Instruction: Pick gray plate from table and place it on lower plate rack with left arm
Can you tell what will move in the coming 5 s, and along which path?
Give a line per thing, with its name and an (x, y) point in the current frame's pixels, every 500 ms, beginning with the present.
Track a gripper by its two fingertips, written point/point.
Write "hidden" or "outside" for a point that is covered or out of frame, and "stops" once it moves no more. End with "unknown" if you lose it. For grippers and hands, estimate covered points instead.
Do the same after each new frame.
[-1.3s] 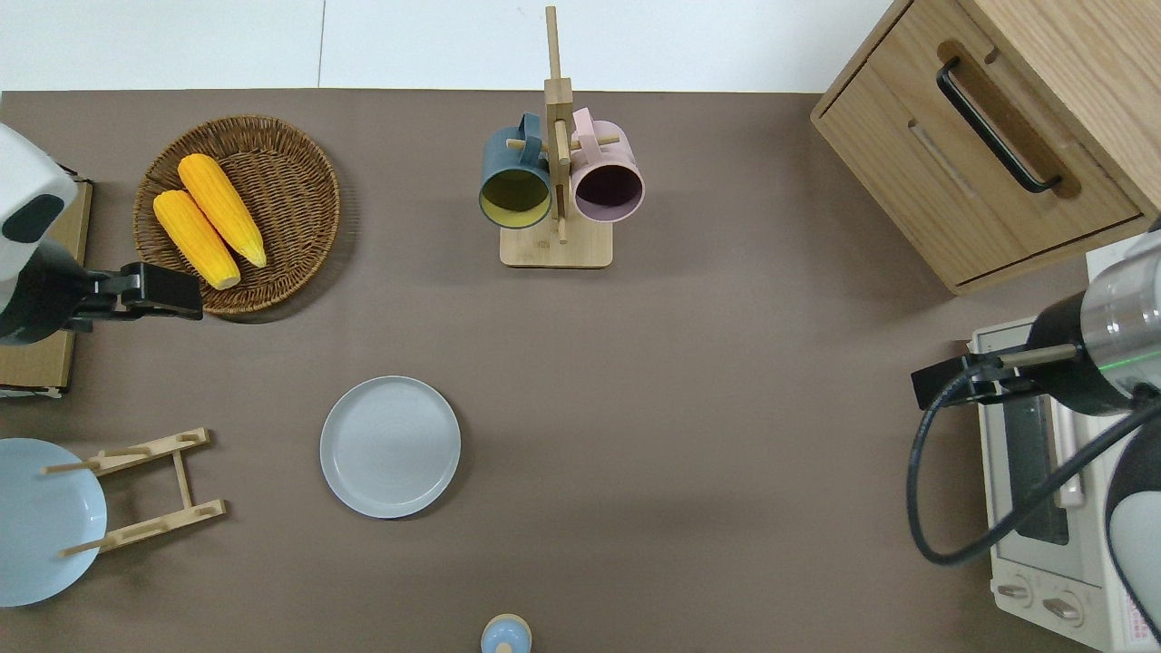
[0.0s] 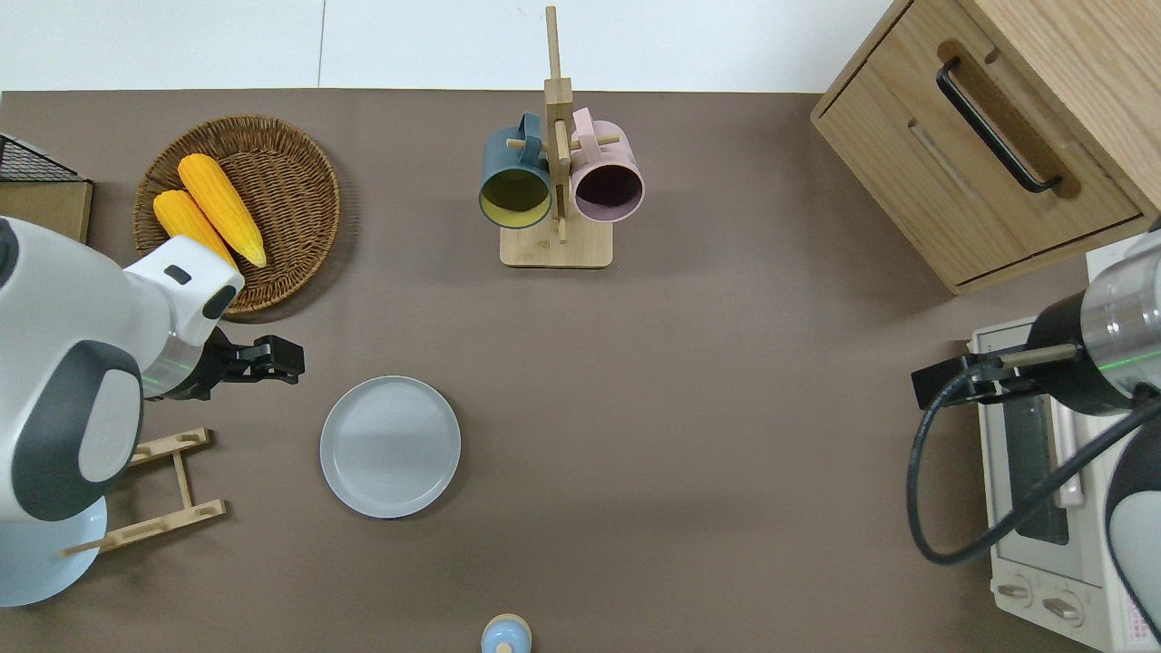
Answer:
gray plate: (390, 446) (390, 446) (390, 446) (390, 446) (381, 435) (347, 417) (235, 422) (142, 474) (124, 477) (123, 486) (129, 495)
robot's left gripper: (290, 374)/(210, 390) (330, 418)/(261, 433) (351, 443)/(288, 459) (339, 455)/(316, 460) (332, 458)/(327, 460) (284, 428)/(282, 429) (151, 435)/(149, 435) (26, 498)/(23, 499) outside (57, 487)/(45, 489) (144, 471)/(62, 485)

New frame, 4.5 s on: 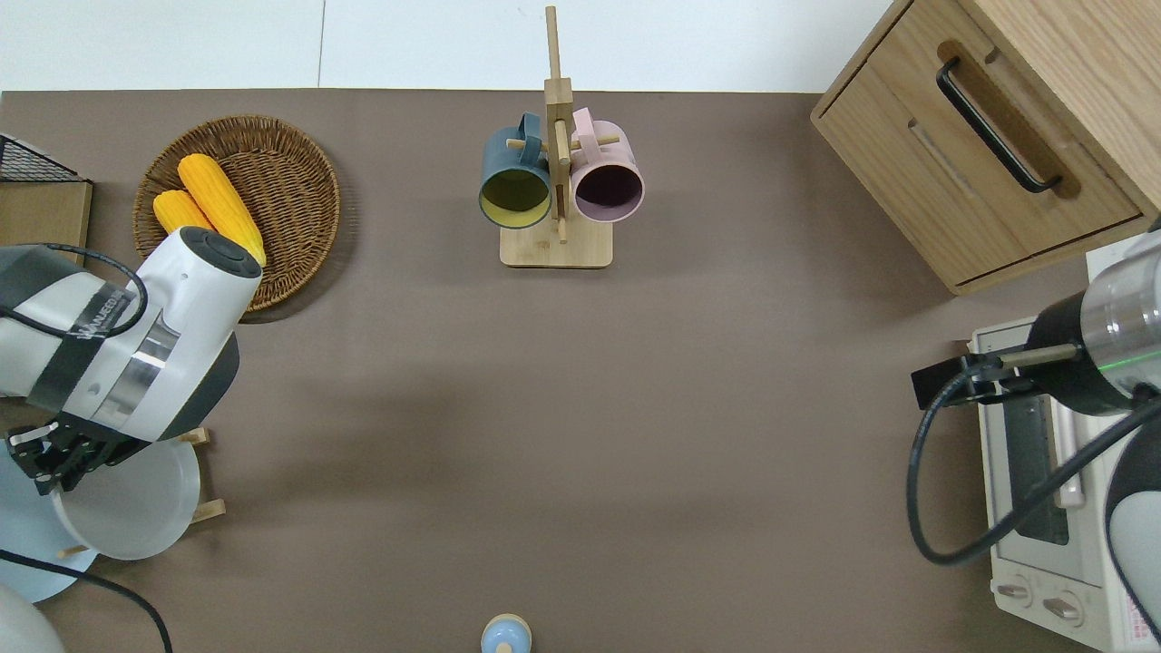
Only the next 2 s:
robot's left gripper: (61, 486)/(44, 489) (154, 467)/(68, 481) (242, 376)/(152, 408) (276, 325)/(188, 355) (282, 331)/(188, 339)

